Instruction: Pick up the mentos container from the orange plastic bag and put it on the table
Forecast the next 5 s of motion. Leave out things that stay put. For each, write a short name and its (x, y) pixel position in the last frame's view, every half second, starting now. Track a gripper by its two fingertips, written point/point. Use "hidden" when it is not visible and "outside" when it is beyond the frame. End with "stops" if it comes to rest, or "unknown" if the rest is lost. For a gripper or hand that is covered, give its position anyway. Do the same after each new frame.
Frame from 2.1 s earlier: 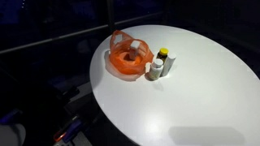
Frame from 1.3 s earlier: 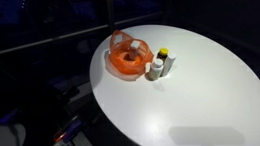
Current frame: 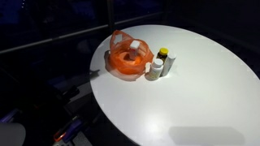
white and blue mentos container: (134, 50) (134, 50) (134, 50) (134, 50) (134, 50) (134, 50) (134, 50) (134, 50) (135, 47) (141, 43) (151, 42)
gripper: outside (137, 15)/(120, 5) (141, 34)/(127, 25) (139, 44)/(127, 36) (141, 44)/(128, 36) (140, 47)/(127, 39) (141, 51)/(129, 43) (138, 53)/(130, 48) (138, 51)/(132, 47) (140, 39)/(133, 36) (150, 35)/(143, 31)

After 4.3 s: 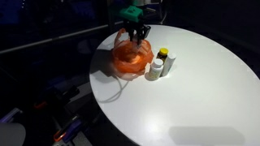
white and blue mentos container: (136, 43) (146, 42) (156, 42) (164, 44) (168, 51) (172, 59) (174, 64) (175, 68) (176, 73) (175, 76) (175, 78)
gripper: (139, 45)/(132, 41) (144, 35)/(137, 31) (157, 37)/(149, 33) (168, 45)/(159, 39) (172, 53)/(163, 47) (175, 61)/(167, 54) (177, 66)/(170, 59) (177, 70)/(171, 63) (178, 75)/(173, 68) (177, 79)/(172, 71) (178, 80)/(172, 71)

